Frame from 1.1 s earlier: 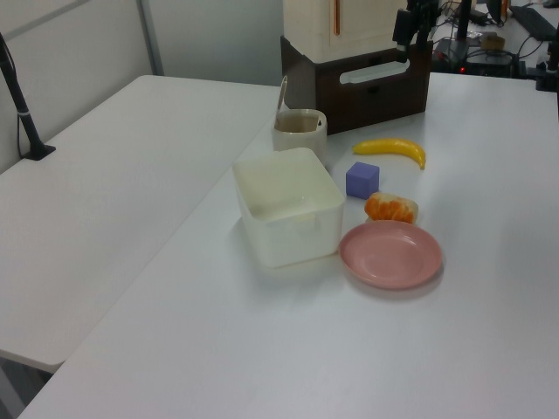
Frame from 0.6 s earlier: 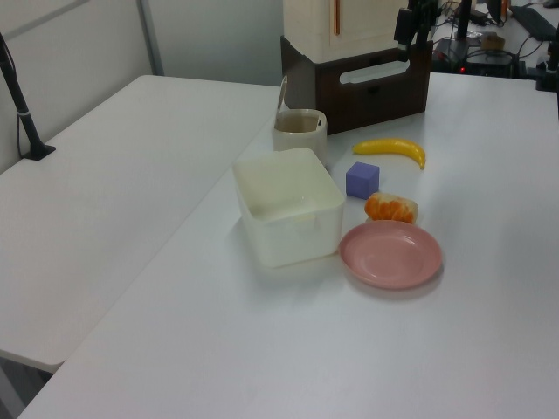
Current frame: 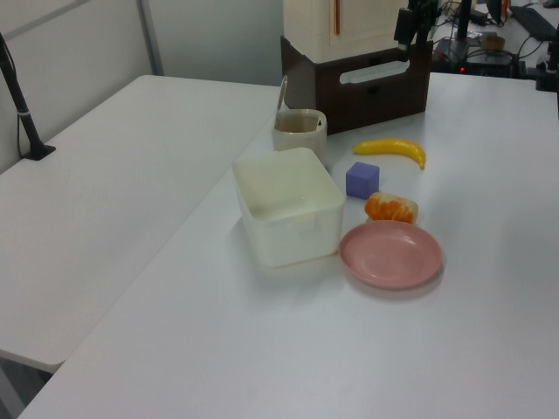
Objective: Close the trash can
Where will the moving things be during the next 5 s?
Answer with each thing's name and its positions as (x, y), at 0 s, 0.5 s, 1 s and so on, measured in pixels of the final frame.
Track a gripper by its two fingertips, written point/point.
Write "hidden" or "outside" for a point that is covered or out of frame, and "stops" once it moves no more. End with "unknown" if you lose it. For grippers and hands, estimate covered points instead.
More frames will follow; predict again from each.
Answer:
gripper: (418, 51)/(402, 62) (418, 51)/(402, 62) (418, 51)/(402, 62) (418, 51)/(402, 62) (417, 52)/(402, 62) (389, 76)/(388, 78) (340, 66)/(340, 66) (305, 65)/(305, 65) (282, 59)/(282, 59) (274, 76)/(273, 76) (275, 80)/(274, 80)

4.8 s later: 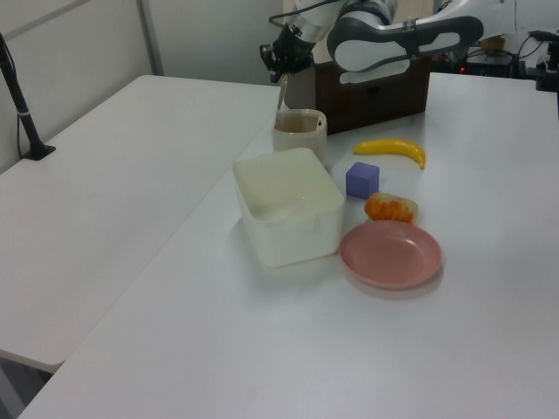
gripper: (274, 79)/(274, 79) (282, 88)/(282, 88) (303, 99)/(303, 100) (316, 116)/(316, 116) (319, 114)/(319, 115) (321, 117)/(321, 117) (321, 117)/(321, 117) (315, 86)/(315, 87) (336, 72)/(336, 72) (395, 74)/(387, 81) (411, 43)/(396, 53)

